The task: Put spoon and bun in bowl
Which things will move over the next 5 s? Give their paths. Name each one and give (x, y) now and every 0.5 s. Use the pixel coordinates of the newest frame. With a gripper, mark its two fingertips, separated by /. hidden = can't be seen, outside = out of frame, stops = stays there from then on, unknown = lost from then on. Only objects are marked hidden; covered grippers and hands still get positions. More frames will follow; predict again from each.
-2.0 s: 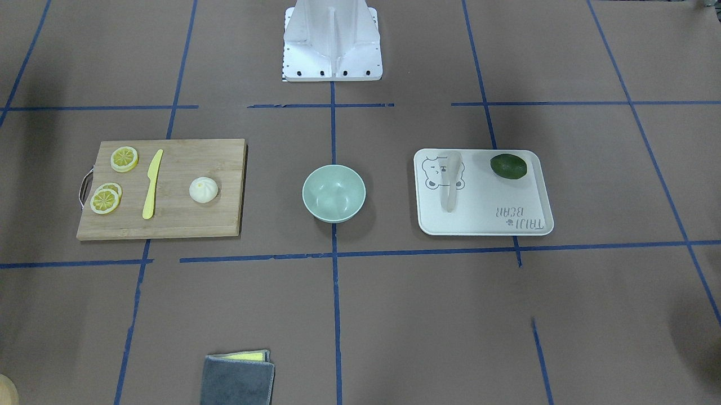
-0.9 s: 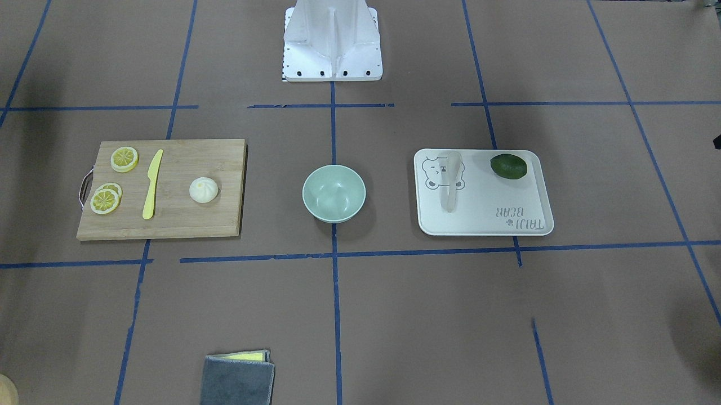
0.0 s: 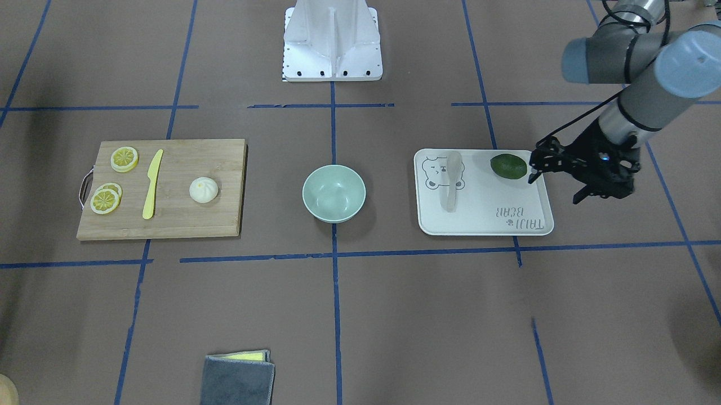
white spoon: (452, 181) (452, 181) (452, 182) (452, 183) (440, 184) (392, 188) (344, 192) (325, 202) stops
robot's left gripper: (573, 200)/(532, 181) (494, 198)/(457, 182) (474, 199)/(438, 185) (470, 199)/(440, 188) (454, 195)/(451, 194) (422, 190)/(420, 189) (348, 192)/(345, 191) (322, 205)/(320, 203) (351, 204)/(326, 190) (419, 202)/(385, 184) (458, 194)/(423, 175)
robot's right gripper: outside outside outside outside outside outside outside outside (8, 165)/outside (129, 182)/(90, 187) (215, 186)/(177, 186)

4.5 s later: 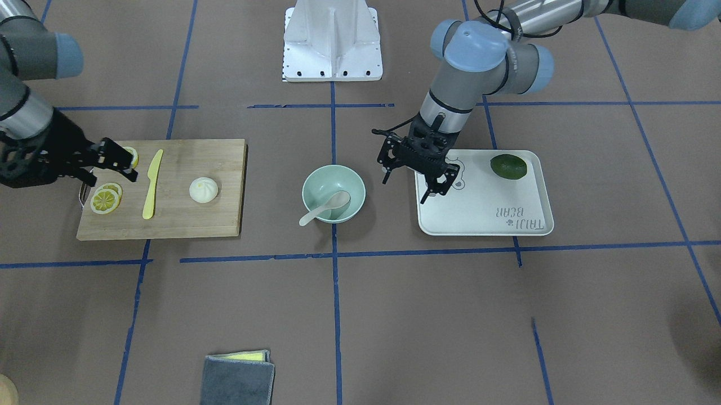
round white bun: (204, 189) (204, 189) (204, 189) (210, 189) (235, 189) (287, 187) (306, 186) (325, 184) (335, 183) stops
robot's left gripper: (423, 202)/(388, 184) (458, 194)/(423, 175) (459, 192)/(424, 173) (459, 192)/(424, 173) (464, 190)/(428, 171) (473, 187)/(438, 168) (472, 188)/(436, 169) (478, 188)/(442, 170) (539, 194)/(501, 176) (668, 196)/(620, 176) outside/(717, 155)
robot's right gripper: (137, 182)/(98, 187) (217, 186)/(178, 186) (220, 187)/(184, 186) (209, 189)/(198, 189) (235, 184)/(229, 184) (301, 184)/(297, 184) (332, 184)/(320, 184) (324, 180)/(287, 178) (202, 184)/(160, 185) (59, 187)/(9, 193) outside

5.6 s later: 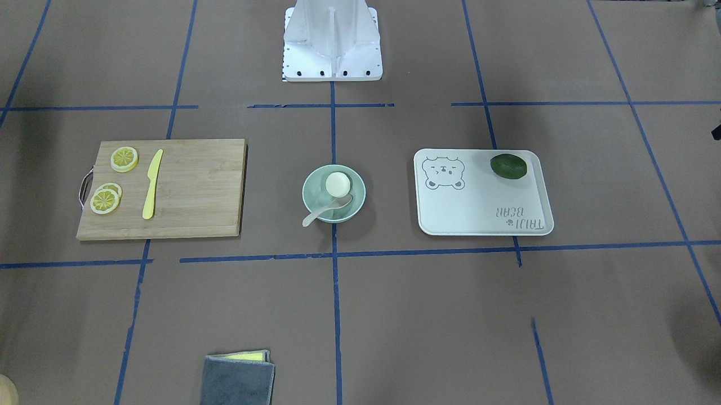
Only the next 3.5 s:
robot's left gripper: outside/(715, 138) outside outside outside/(719, 143) outside/(704, 143) outside/(698, 144) outside/(703, 141) outside/(715, 131)

